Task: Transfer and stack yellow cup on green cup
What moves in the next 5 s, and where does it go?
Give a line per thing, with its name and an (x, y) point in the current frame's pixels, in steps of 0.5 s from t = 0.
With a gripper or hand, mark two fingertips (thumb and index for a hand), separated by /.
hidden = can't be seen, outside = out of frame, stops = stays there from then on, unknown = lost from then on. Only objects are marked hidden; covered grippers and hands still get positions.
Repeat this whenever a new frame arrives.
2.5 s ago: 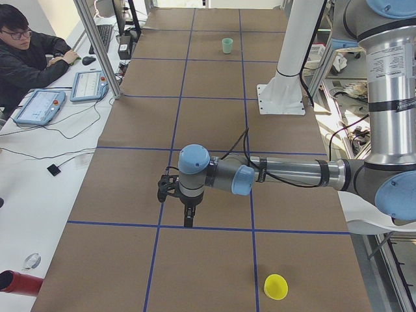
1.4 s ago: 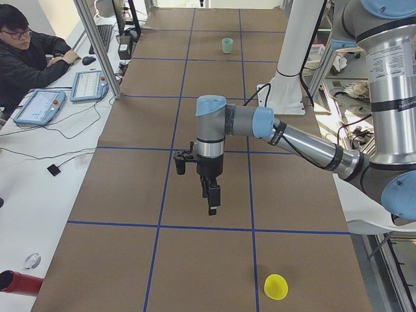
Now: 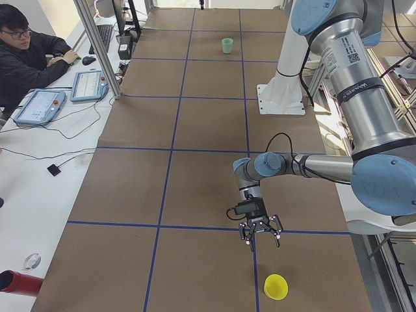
yellow cup: (276, 287) (276, 287) (276, 287) (276, 287) (276, 287) (276, 287) (276, 287) (276, 288) (262, 286) (227, 282) (191, 278)
robot's left gripper: (277, 247)/(254, 251) (274, 255)/(252, 260) (276, 262)/(254, 267) (285, 273)/(262, 280) (286, 274)/(263, 281) (285, 274)/(262, 281) (286, 283)/(263, 289) (288, 289)/(264, 295) (285, 293)/(267, 298) (275, 296)/(256, 299) (225, 296)/(207, 294)
robot's right gripper: (202, 13)/(200, 8) (202, 14)/(201, 10) (201, 16)/(199, 11) (198, 25)/(194, 21) (195, 31)/(190, 28) (193, 31)/(187, 28) (193, 34)/(187, 31) stops

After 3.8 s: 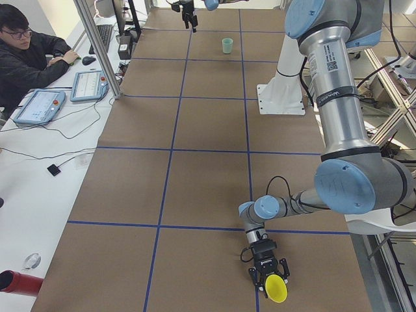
yellow cup: (276, 288) (240, 284) (204, 279) (171, 266) (152, 212) (133, 158) (160, 120) (184, 96) (200, 81) (207, 72) (208, 70)
robot's left gripper: (285, 293)/(268, 298) (281, 294)/(264, 298) (251, 299)/(232, 300) (171, 281)/(156, 274) (119, 227)/(115, 215) (125, 165)/(131, 152) (154, 121)/(163, 112) (179, 98)/(188, 91) (198, 80)/(206, 73) (205, 77)/(213, 69) (205, 75)/(213, 67)
robot's right gripper: (194, 35)/(187, 32) (193, 35)/(187, 32) (193, 35)/(187, 31) (192, 35)/(187, 32) (191, 36)/(186, 32) (190, 36)/(185, 33) (187, 38)/(185, 35) (183, 52)/(181, 49) (185, 63)/(184, 61) (187, 66)/(188, 63) (193, 68)/(194, 66)

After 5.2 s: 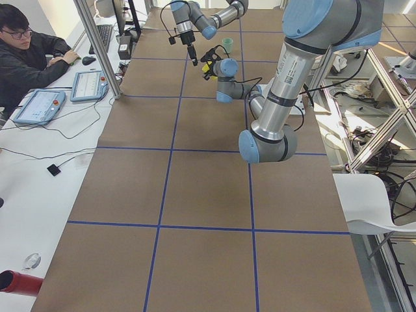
yellow cup: (209, 70) (208, 69) (208, 69) (208, 69) (208, 69) (208, 69) (203, 68) (197, 67) (191, 56) (186, 41) (197, 34)
hand on the left: (58, 57)/(64, 59) (58, 57)/(64, 59) (58, 57)/(64, 59) (58, 57)/(64, 59) (58, 57)/(64, 59) (58, 57)/(64, 59) (58, 57)/(64, 59) (58, 57)/(64, 59) (58, 57)/(64, 59) (58, 57)/(64, 59) (44, 52)/(43, 55)
robot's left gripper: (205, 74)/(213, 67) (205, 74)/(213, 67) (205, 74)/(213, 67) (204, 74)/(212, 66) (204, 74)/(212, 66) (204, 74)/(212, 66) (203, 74)/(213, 64) (200, 76)/(210, 65) (196, 83)/(206, 72) (183, 99)/(192, 87) (168, 132)/(177, 120)
robot's right gripper: (196, 68)/(196, 66) (198, 68)/(198, 66) (202, 68)/(202, 67) (205, 70)/(205, 69) (207, 71)/(207, 70) (207, 71)/(207, 71) (207, 71)/(207, 70) (199, 68)/(199, 68) (180, 52)/(180, 52) (180, 38)/(180, 38) (193, 32)/(193, 32)

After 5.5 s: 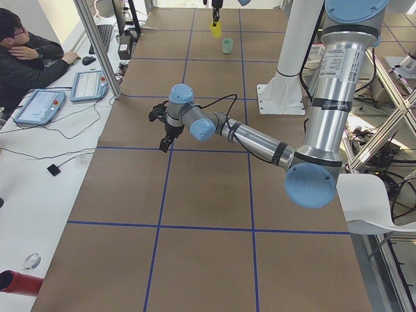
yellow cup: (216, 29) (223, 33) (225, 35) (226, 37) (226, 39) (226, 41) stops
hand on the left: (23, 45)/(12, 48) (25, 41)/(12, 43) (26, 41)/(12, 43) (26, 42)/(13, 44) (27, 42)/(13, 44) (28, 42)/(14, 44) (29, 42)/(15, 44) (30, 42)/(19, 44) (31, 43)/(22, 44) stops
robot's left gripper: (165, 151)/(175, 138) (163, 157)/(174, 144) (163, 158)/(174, 145) (163, 158)/(174, 145) (162, 159)/(173, 146) (153, 175)/(165, 160) (139, 216)/(154, 198) (154, 245)/(166, 222) (163, 253)/(173, 229) (169, 247)/(177, 223) (175, 237)/(180, 213)
robot's right gripper: (214, 29)/(213, 29) (221, 32)/(221, 32) (223, 35)/(223, 34) (223, 35)/(223, 35) (224, 37)/(223, 33) (222, 33)/(220, 27) (211, 24)/(208, 18) (207, 15)/(206, 10) (204, 5)/outside stops

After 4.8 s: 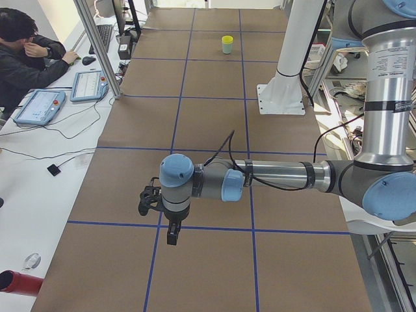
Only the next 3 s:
robot's left gripper: (174, 240)/(179, 216) (176, 233)/(180, 209) stops

